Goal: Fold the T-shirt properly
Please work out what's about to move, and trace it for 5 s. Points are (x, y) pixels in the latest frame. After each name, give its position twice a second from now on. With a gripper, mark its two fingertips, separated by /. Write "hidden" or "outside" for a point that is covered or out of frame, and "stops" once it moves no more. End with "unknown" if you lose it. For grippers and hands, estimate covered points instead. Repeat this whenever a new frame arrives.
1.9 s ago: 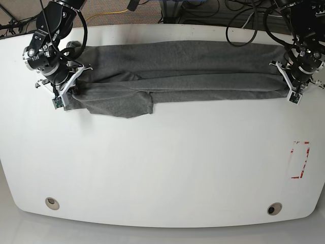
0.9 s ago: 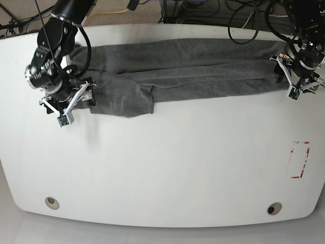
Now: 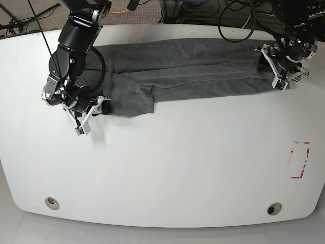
grey T-shirt: (169, 72) (169, 72) (173, 71) (174, 70) (174, 70) (174, 71) (174, 71) (174, 71) (160, 73) (148, 73) (145, 73)
robot's left gripper: (280, 83)/(263, 76) (280, 81)/(264, 74) (281, 83)/(266, 77) (283, 85)/(267, 79) (290, 94)/(274, 90) (305, 84)/(293, 86) (289, 81)/(277, 81) (280, 81)/(279, 81) (236, 87)/(234, 86) (193, 91)/(191, 89) (176, 91)/(168, 81)
robot's right gripper: (107, 114)/(99, 115) (94, 114)/(93, 114) (89, 87)/(89, 87) (79, 71)/(66, 73) (97, 76)/(80, 79) (109, 69)/(95, 71) (105, 71)/(91, 72) stops

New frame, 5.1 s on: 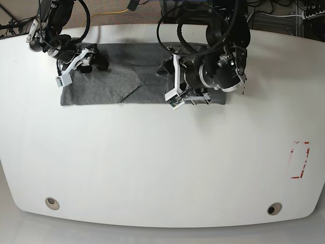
grey T-shirt: (144, 73) (145, 73) (145, 73) (145, 73) (149, 74) (162, 81) (170, 85) (170, 86) (171, 87) stops
robot's left gripper: (172, 93)/(161, 79) (218, 105)/(204, 94) (221, 80)/(216, 77) (226, 78)/(221, 75) (221, 75)/(217, 73) (212, 74)/(208, 72) (205, 73)/(201, 71) (205, 73)/(201, 71) (205, 75)/(202, 73) (225, 88)/(220, 86) (292, 89)/(287, 88)
robot's right gripper: (104, 72)/(90, 73) (89, 85)/(74, 87) (58, 79)/(46, 76) (93, 77)/(81, 75) (89, 75)/(87, 75) (124, 87)/(122, 87) (153, 91)/(151, 92) (177, 90)/(175, 91) (195, 81)/(174, 98) (172, 80)/(151, 96) (188, 73)/(169, 92)

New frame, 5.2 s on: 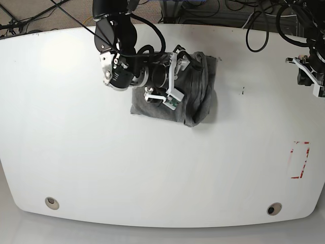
grey T-shirt: (174, 87) (176, 86) (177, 86) (178, 86) (178, 86) (174, 93) (194, 92) (209, 93) (215, 94) (230, 98) (246, 102)
robot's left gripper: (306, 88)/(302, 87) (308, 76)/(303, 75) (290, 84)/(286, 82) (219, 98)/(215, 95) (207, 93)/(203, 90) (213, 105)/(209, 101) (227, 129)/(224, 126) (242, 150)/(239, 146) (226, 126)/(209, 115) (215, 99)/(197, 93) (257, 101)/(240, 93)
robot's right gripper: (201, 71)/(184, 92) (225, 55)/(215, 80) (225, 76)/(212, 102) (151, 110)/(139, 119) (144, 111)/(138, 115) (138, 106)/(132, 110) (164, 86)/(159, 91) (189, 80)/(184, 86) (155, 95)/(150, 100) (139, 97)/(133, 102) (140, 98)/(135, 103)

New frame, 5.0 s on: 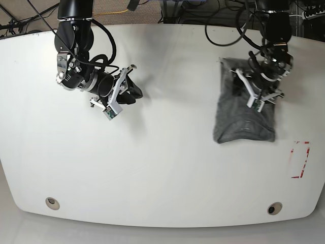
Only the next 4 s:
grey T-shirt: (246, 102) (301, 91) (323, 85) stops
robot's left gripper: (257, 101)/(240, 93) (323, 92)/(308, 87) (320, 115)/(304, 108) (274, 125)/(255, 123) (249, 57)/(230, 56) outside outside outside outside
robot's right gripper: (140, 98)/(135, 103) (140, 95)/(134, 99) (122, 104)/(116, 109) (92, 119)/(84, 122) (83, 60)/(76, 62) (77, 5)/(71, 6) outside outside (114, 2)/(108, 3)

